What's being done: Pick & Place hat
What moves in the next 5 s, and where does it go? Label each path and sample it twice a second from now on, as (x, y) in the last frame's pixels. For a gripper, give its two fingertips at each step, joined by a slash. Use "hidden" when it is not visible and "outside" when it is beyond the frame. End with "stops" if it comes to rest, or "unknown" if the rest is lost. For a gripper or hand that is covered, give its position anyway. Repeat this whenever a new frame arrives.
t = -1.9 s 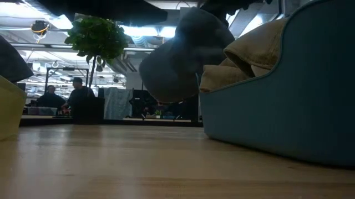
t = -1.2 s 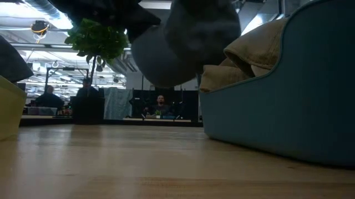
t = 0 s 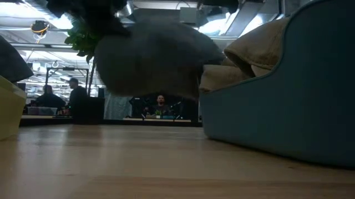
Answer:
grey baseball cap: (157, 60) (147, 36) (153, 20) (155, 18) (156, 16) (159, 13) (162, 12) (160, 13) (185, 24) (197, 37) (179, 46)
robot's left gripper: (132, 34)/(132, 34) (132, 22)/(132, 22) outside outside outside outside outside outside outside outside (159, 0)/outside
robot's right gripper: outside/(203, 2) outside/(203, 0) outside outside/(193, 2) (190, 1)/(193, 2) outside/(189, 2) outside/(183, 6) outside outside (197, 10)/(196, 11) (181, 3)/(181, 5)

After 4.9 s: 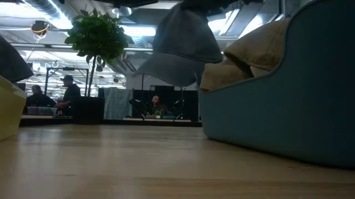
grey baseball cap: (180, 47) (174, 37) (164, 37) (151, 39) (128, 10) (94, 4) (52, 3) (24, 9) (12, 19) (11, 14) (6, 14)
robot's left gripper: outside (160, 6)/(157, 2) (163, 5)/(158, 0) outside outside outside outside outside outside outside outside
robot's right gripper: (182, 5)/(182, 7) outside outside outside (189, 1)/(184, 16) (188, 19)/(187, 31) (182, 18)/(183, 30) (175, 5)/(175, 19) (173, 3)/(173, 16) stops

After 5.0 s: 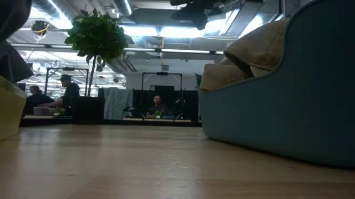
grey baseball cap: (6, 14) (6, 13) (4, 13) (4, 13) (4, 13) (7, 19) (11, 30) (12, 37) (10, 38) (6, 38) (3, 46)
robot's right gripper: (172, 3)/(172, 16) (171, 2)/(172, 15) (171, 6)/(172, 17) (173, 9)/(174, 21) (173, 12)/(174, 23) (171, 22)/(172, 32) (173, 24)/(174, 33) (173, 23)/(173, 32) (170, 19)/(170, 29) stops

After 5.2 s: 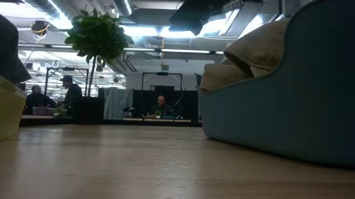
robot's left gripper: outside outside outside outside (98, 7)/outside outside (110, 7)/outside (110, 6)/outside (109, 8)/(109, 1) (96, 20)/(92, 12) (90, 24)/(84, 15)
robot's right gripper: (171, 21)/(170, 29) (174, 24)/(172, 31) (192, 26)/(184, 34) (205, 12)/(194, 23) (217, 8)/(207, 21) outside/(235, 10) (254, 27)/(252, 34) (265, 42)/(265, 47) (269, 63)/(270, 66) stops

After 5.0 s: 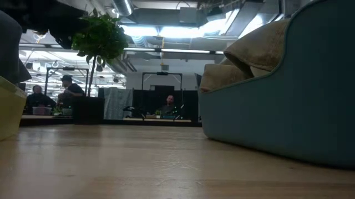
robot's left gripper: (90, 24)/(84, 15) (100, 35)/(96, 29) (102, 53)/(101, 49) (101, 65)/(99, 62) stops

